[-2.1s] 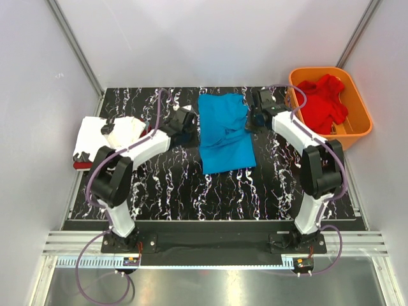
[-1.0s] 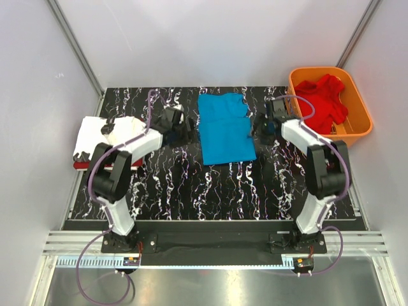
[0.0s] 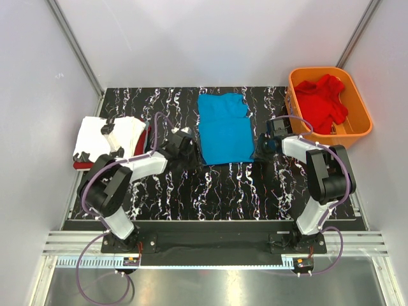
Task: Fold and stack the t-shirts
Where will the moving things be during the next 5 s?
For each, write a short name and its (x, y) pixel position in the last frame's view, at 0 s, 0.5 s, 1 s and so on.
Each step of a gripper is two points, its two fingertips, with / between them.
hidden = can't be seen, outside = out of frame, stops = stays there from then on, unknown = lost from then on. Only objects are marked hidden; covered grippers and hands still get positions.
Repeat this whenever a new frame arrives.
blue t-shirt: (226, 130) (227, 131) (228, 137) (228, 149) (228, 153) (228, 153) (231, 147) (232, 135) (232, 135) (232, 136) (229, 144)
left gripper: (198, 167)/(204, 163) (200, 167)/(203, 164) (199, 170)/(201, 168) (195, 177)/(197, 174) (193, 166)/(195, 163) (197, 149)/(199, 147) (202, 133)/(203, 130) (195, 120)/(204, 116) (196, 130)/(206, 126) (200, 142)/(208, 139) (198, 154)/(204, 151)
right gripper: (257, 161)/(252, 157) (256, 162)/(252, 159) (256, 168)/(254, 167) (257, 176)/(255, 174) (259, 160)/(257, 157) (258, 144)/(256, 142) (259, 130)/(257, 128) (266, 116)/(258, 112) (261, 129)/(252, 126) (258, 143)/(251, 140) (258, 154)/(252, 151)

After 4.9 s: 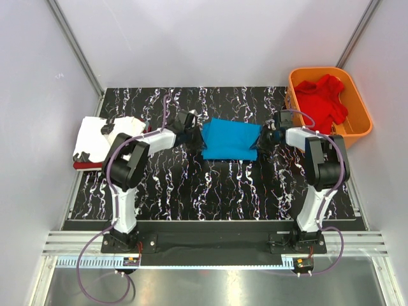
blue t-shirt: (231, 140) (223, 156) (222, 156) (222, 156) (222, 156) (222, 157) (222, 155) (221, 154) (219, 155) (219, 156) (213, 159)
left gripper: (201, 150)/(207, 147) (190, 166)/(198, 162) (198, 138)/(206, 134) (198, 139)/(205, 135) (199, 138)/(206, 135) (201, 138)/(205, 136) (197, 135)/(200, 133) (191, 140)/(195, 137) (185, 148)/(192, 144) (170, 149)/(180, 145) (172, 154)/(181, 148)
right gripper: (257, 150)/(251, 148) (262, 162)/(254, 159) (258, 148)/(251, 144) (257, 144)/(250, 140) (256, 142)/(250, 140) (254, 141)/(250, 139) (250, 134)/(248, 132) (247, 134)/(243, 132) (246, 143)/(239, 140) (243, 150)/(234, 147) (235, 159)/(226, 158)

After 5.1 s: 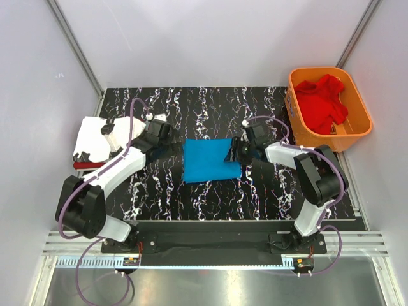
blue t-shirt: (211, 160) (208, 162) (208, 162) (208, 162) (208, 162) (208, 162) (208, 162) (207, 163) (182, 157) (148, 156) (110, 157)
left gripper: (173, 156)/(183, 149) (171, 139)/(180, 129) (183, 150)/(192, 146) (188, 151)/(197, 148) (188, 149)/(197, 146) (187, 146)/(195, 142) (187, 146)/(193, 143) (187, 148)/(190, 146) (158, 150)/(161, 147) (123, 153)/(126, 149) (87, 144)/(89, 141)
right gripper: (233, 161)/(224, 161) (233, 163)/(226, 162) (236, 149)/(228, 147) (234, 148)/(227, 146) (232, 146)/(225, 144) (230, 145)/(224, 142) (233, 148)/(228, 146) (230, 150)/(226, 148) (199, 140)/(197, 138) (157, 136)/(155, 133) (119, 139)/(117, 136)

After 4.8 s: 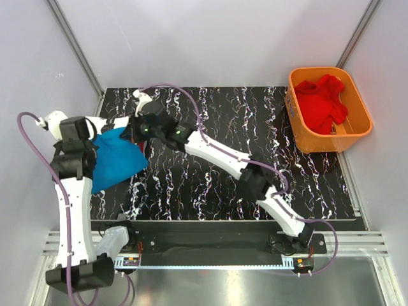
blue t-shirt: (117, 159) (96, 151) (98, 147) (99, 143) (99, 141) (96, 142) (99, 146) (100, 146) (98, 146) (97, 148) (94, 148)
left gripper: (94, 151)/(97, 147) (72, 130)/(74, 127) (72, 125)/(75, 122) (73, 120)/(76, 117) (72, 119)/(75, 116) (67, 125)/(70, 122) (71, 129)/(74, 125) (72, 127)/(74, 124) (70, 127)/(73, 123) stops
right gripper: (122, 138)/(120, 136) (112, 139)/(110, 136) (115, 137)/(112, 134) (118, 135)/(115, 132) (116, 133)/(114, 131) (108, 133)/(105, 131) (111, 137)/(108, 134) (110, 136)/(108, 133) (111, 136)/(109, 134) (113, 138)/(110, 135) (109, 142)/(106, 139)

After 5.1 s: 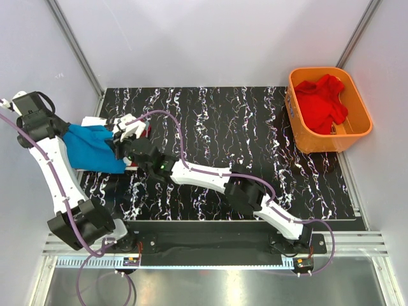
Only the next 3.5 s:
blue t-shirt: (92, 149) (94, 149) (96, 149) (98, 147) (100, 142) (103, 137) stops
left gripper: (67, 128)/(69, 124) (69, 129)/(72, 126) (71, 130)/(74, 127) (71, 125)/(73, 122) (74, 120)/(77, 116) (77, 120)/(87, 108) (93, 104)/(101, 92) (141, 127)/(148, 118)
right gripper: (107, 143)/(105, 140) (106, 141)/(103, 138) (106, 140)/(103, 137) (113, 133)/(111, 131) (121, 129)/(118, 126) (133, 130)/(126, 121) (150, 133)/(143, 123) (192, 145)/(186, 134)

